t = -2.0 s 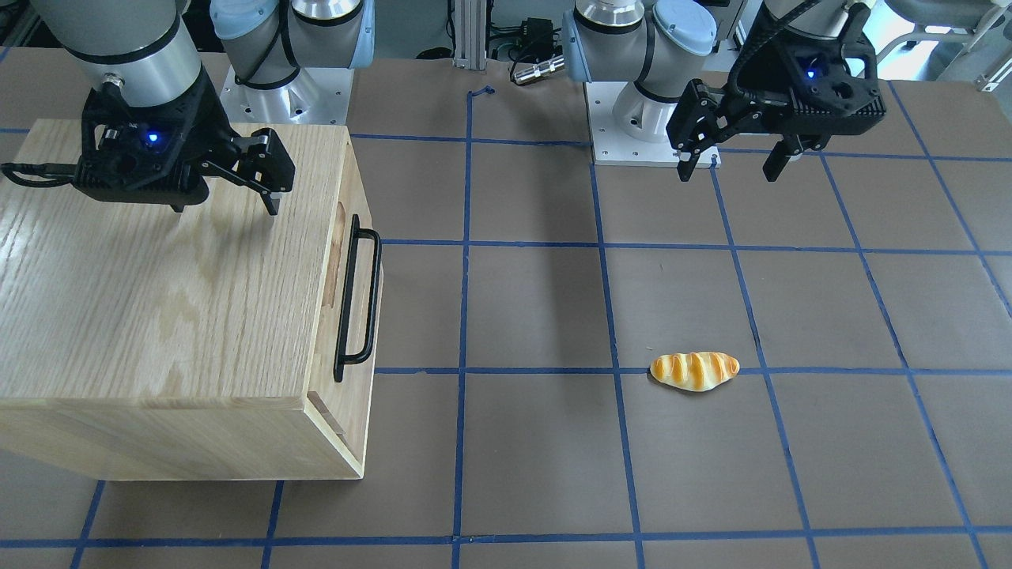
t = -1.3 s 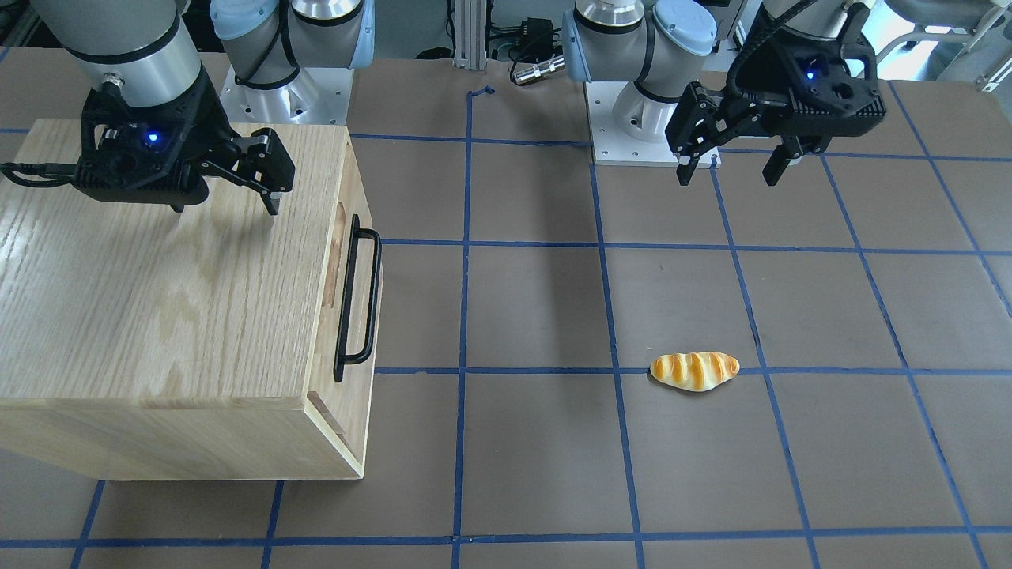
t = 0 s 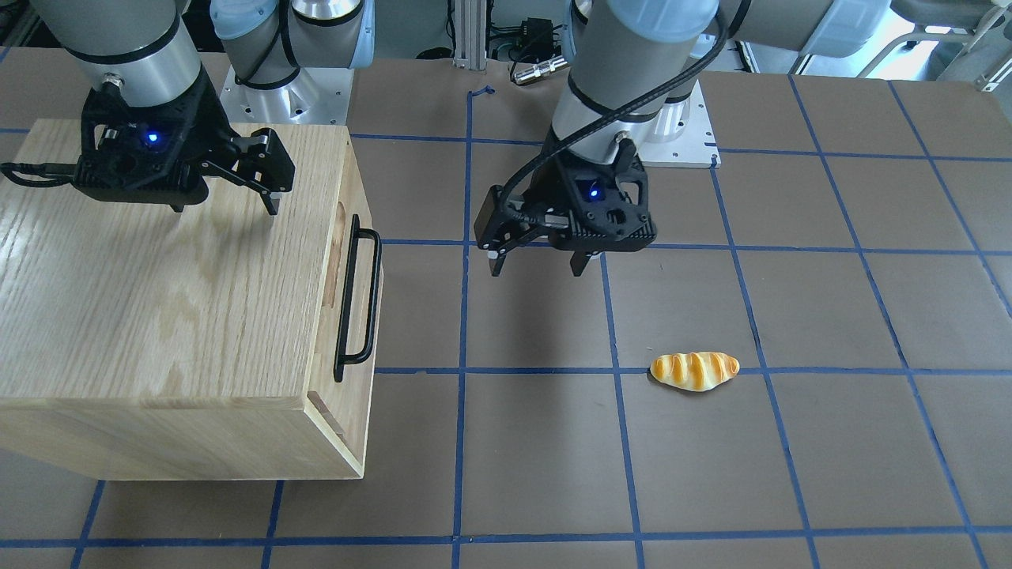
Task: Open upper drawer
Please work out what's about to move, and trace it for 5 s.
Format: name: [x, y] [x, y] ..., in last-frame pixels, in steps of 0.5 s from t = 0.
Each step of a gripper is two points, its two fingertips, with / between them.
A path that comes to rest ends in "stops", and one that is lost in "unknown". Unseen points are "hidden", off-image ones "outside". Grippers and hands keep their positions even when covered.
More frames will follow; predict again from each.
wooden upper drawer with black handle: [206, 291] [206, 291] [206, 291] [206, 291] [206, 291] [206, 291] [206, 291] [216, 291] [237, 291] [257, 291] [277, 291]
robot's left gripper: [573, 268]/[499, 268] [484, 291]/[412, 293] [441, 300]/[368, 297] [440, 304]/[369, 300] [432, 305]/[362, 301] [431, 306]/[360, 300] [435, 306]/[364, 297] [445, 304]/[377, 290] [460, 305]/[393, 293] [480, 301]/[413, 291] [501, 296]/[434, 285]

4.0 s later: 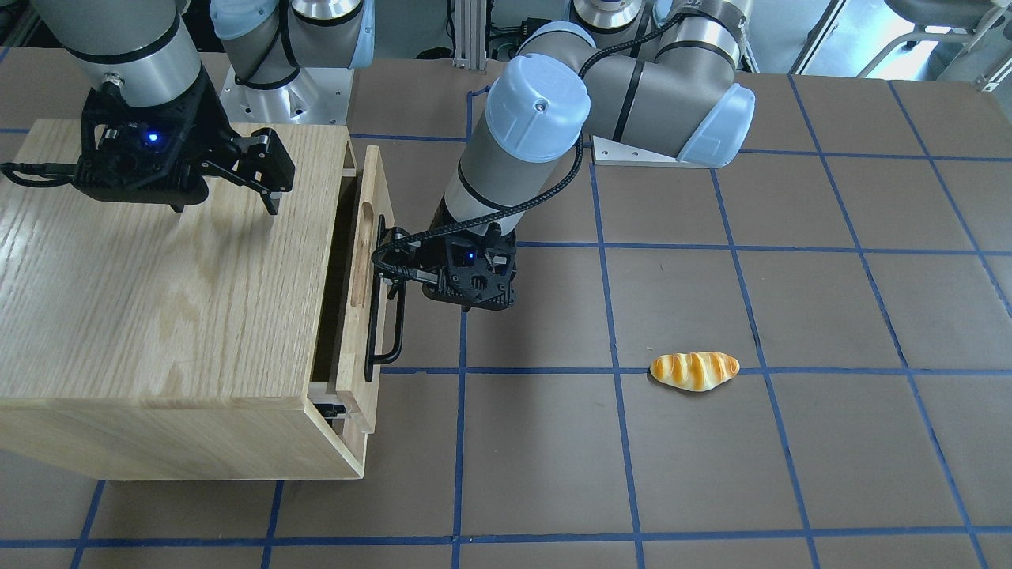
wooden upper drawer with black handle: [239, 291] [259, 291] [279, 291] [299, 291] [318, 291] [337, 291] [351, 291] [365, 291] [374, 291] stops
robot's left gripper: [462, 304]/[394, 293] [481, 301]/[414, 291] [503, 296]/[436, 285] [520, 293]/[454, 279] [537, 290]/[472, 275] [555, 291]/[490, 273] [567, 296]/[502, 277] [584, 299]/[520, 278] [610, 288]/[546, 265] [652, 278]/[585, 255] [724, 233]/[649, 217]

